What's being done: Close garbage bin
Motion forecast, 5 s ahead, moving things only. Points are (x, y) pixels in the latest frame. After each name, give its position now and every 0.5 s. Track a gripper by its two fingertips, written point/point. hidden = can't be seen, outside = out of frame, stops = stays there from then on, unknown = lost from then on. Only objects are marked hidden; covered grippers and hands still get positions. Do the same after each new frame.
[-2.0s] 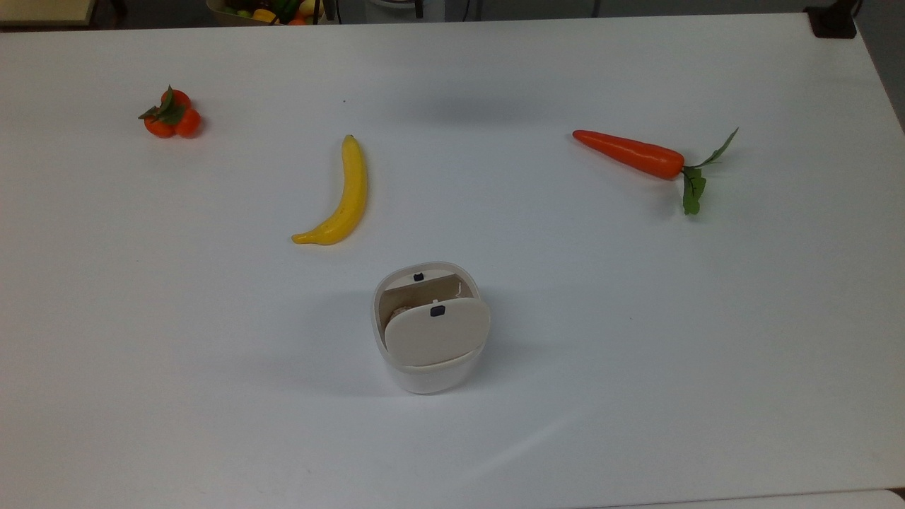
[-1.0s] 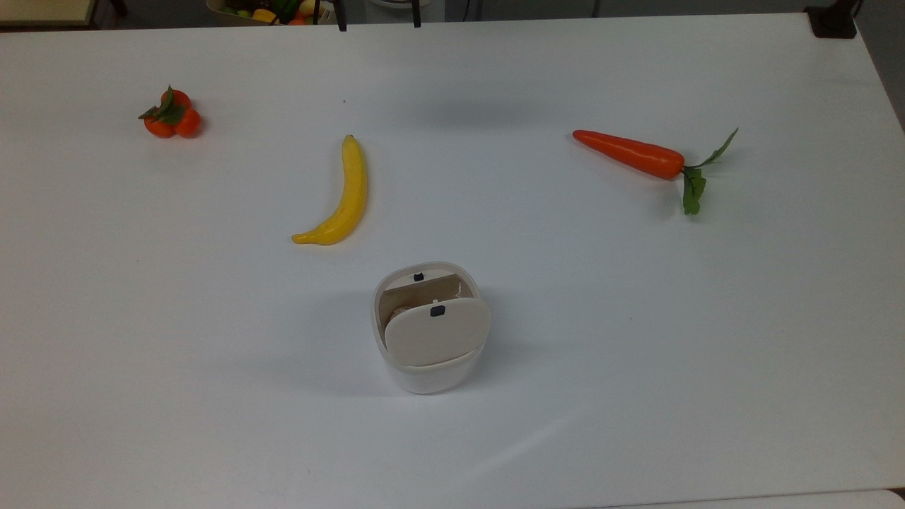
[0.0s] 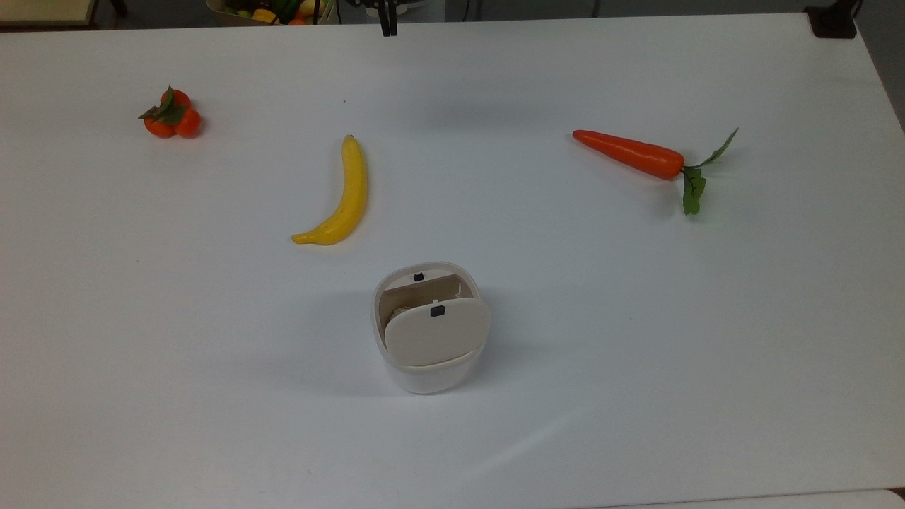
gripper: (388, 34)/(393, 34) (397, 43)/(398, 43) (397, 73)/(398, 73) (400, 137)/(401, 137) (401, 186)/(401, 186) (400, 246)/(400, 247) (421, 281)/(422, 282) (433, 310)/(434, 310) (440, 319)/(441, 319) (437, 319)/(438, 319) (435, 308)/(435, 308)

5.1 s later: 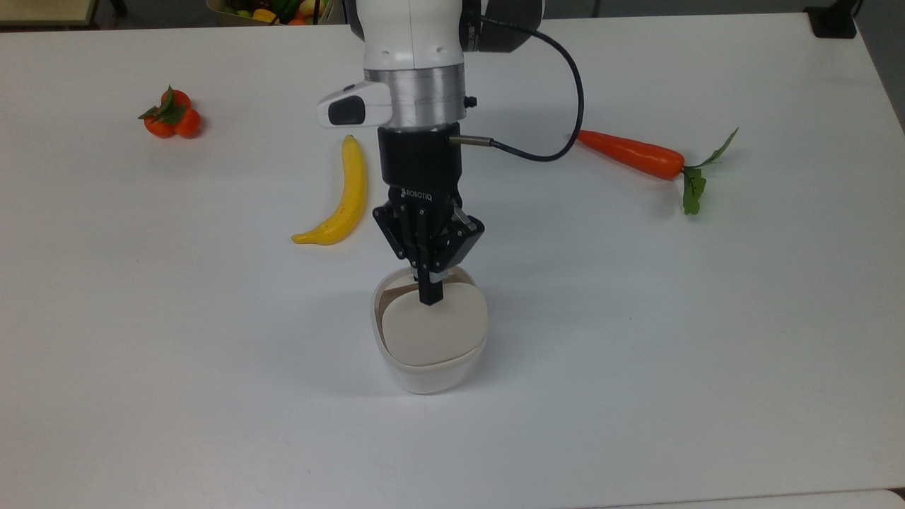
gripper: (432, 302)/(433, 303) (414, 290)/(415, 290) (416, 286)/(417, 287) (416, 283)/(417, 283) (417, 282)/(418, 283) (417, 284)/(418, 284) (408, 279)/(409, 279) (395, 218)/(396, 218) (371, 112)/(408, 128) (366, 38)/(438, 63) (369, 42)/(446, 52)

